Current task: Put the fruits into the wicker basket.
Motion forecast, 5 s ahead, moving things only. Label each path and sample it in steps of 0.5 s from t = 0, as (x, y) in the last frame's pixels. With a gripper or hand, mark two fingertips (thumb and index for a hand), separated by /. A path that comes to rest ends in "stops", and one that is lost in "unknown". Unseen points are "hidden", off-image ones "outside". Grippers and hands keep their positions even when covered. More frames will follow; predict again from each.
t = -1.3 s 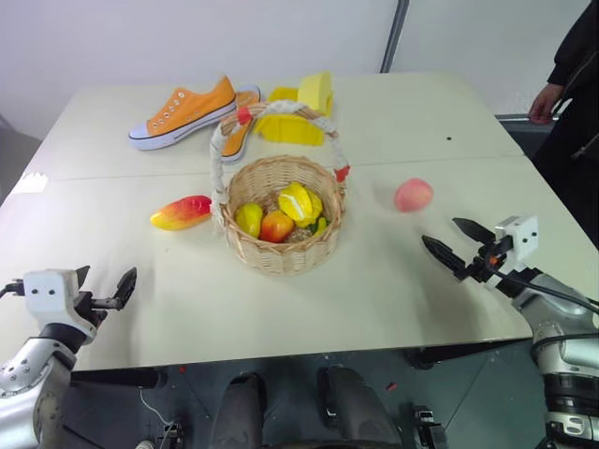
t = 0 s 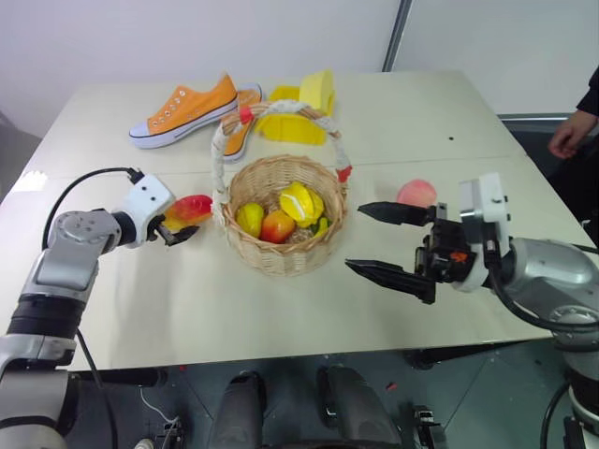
red and yellow mango: (183, 212) (164, 208) (222, 197) (280, 201) (296, 207) (297, 208) (292, 204) (290, 201) (280, 199) (354, 179) (427, 159)
pink peach: (416, 195) (419, 197) (426, 199) (425, 198) (424, 196) (430, 187) (301, 202) (278, 228) (277, 229) (339, 196) (400, 163)
wicker basket: (285, 201) (287, 201) (295, 201) (294, 201) (291, 201) (292, 201) (287, 201) (288, 201) (283, 201) (357, 181) (431, 161)
left gripper: (178, 208)/(200, 226) (153, 203)/(182, 221) (204, 188)/(237, 213) (270, 195)/(297, 231) (292, 204)/(314, 245) (270, 198)/(299, 238) (221, 197)/(247, 231) (218, 198)/(245, 232) (226, 191)/(254, 226) (238, 190)/(264, 225) (250, 189)/(275, 224)
right gripper: (344, 262)/(357, 209) (344, 257)/(357, 203) (353, 244)/(369, 196) (384, 211)/(413, 184) (406, 191)/(440, 180) (409, 192)/(441, 177) (285, 221)/(316, 182) (283, 223)/(305, 178) (326, 175)/(351, 156) (396, 165)/(420, 153) (467, 155)/(489, 149)
human hand: (568, 154)/(558, 156) (582, 174)/(572, 176) (593, 187)/(584, 187) (586, 169)/(577, 169) (560, 146)/(551, 147) (522, 132)/(515, 133) (510, 128)/(504, 130) (525, 136)/(517, 137) (540, 144)/(530, 147) (541, 137)/(529, 143) (542, 130)/(529, 139)

